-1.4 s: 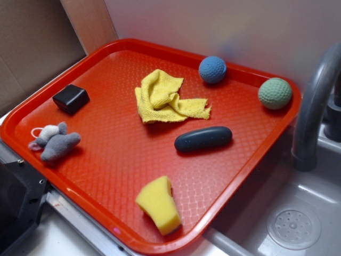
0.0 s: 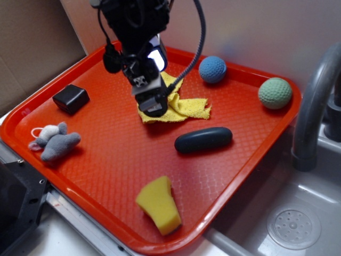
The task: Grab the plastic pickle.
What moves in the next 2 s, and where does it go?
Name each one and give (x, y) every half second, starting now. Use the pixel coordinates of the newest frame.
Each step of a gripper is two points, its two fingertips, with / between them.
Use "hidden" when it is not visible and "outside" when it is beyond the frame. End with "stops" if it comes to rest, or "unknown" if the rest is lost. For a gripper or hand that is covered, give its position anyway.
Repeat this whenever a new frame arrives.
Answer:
dark green plastic pickle: (204, 139) (204, 139) (204, 139) (192, 148) (107, 69)
robot's right gripper: (170, 65)/(172, 97) (196, 90)/(200, 122) (220, 130)/(226, 163) (219, 142)/(223, 164) (129, 65)/(138, 80)

